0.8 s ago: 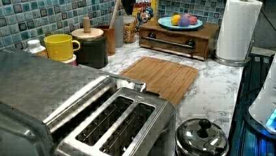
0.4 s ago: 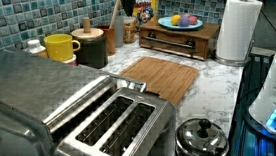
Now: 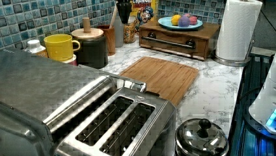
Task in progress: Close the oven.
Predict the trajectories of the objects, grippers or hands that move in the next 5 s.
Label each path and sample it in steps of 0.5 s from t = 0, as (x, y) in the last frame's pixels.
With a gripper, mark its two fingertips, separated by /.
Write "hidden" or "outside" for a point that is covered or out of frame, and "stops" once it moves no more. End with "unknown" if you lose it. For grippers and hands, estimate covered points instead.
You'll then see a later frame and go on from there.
toaster oven door: (110, 82) (110, 82) (110, 82) (110, 82) (110, 82) (110, 82) (110, 82) (110, 82) (110, 82) (109, 81) (106, 78)
black robot gripper: (124, 24)/(126, 22) (129, 40)/(131, 38) (134, 57)/(136, 55) (125, 63)/(128, 61) (115, 76)/(117, 74) (117, 77)/(119, 75) (119, 78)/(122, 75) (119, 79)/(122, 76) (118, 79)/(120, 76) (116, 78)/(119, 75) (112, 72)/(115, 69)

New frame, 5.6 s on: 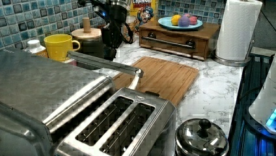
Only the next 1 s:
toaster oven door: (103, 73) (99, 71) (97, 70)
black robot gripper: (107, 64)/(110, 62) (98, 61)/(101, 58) (92, 59)/(96, 56)

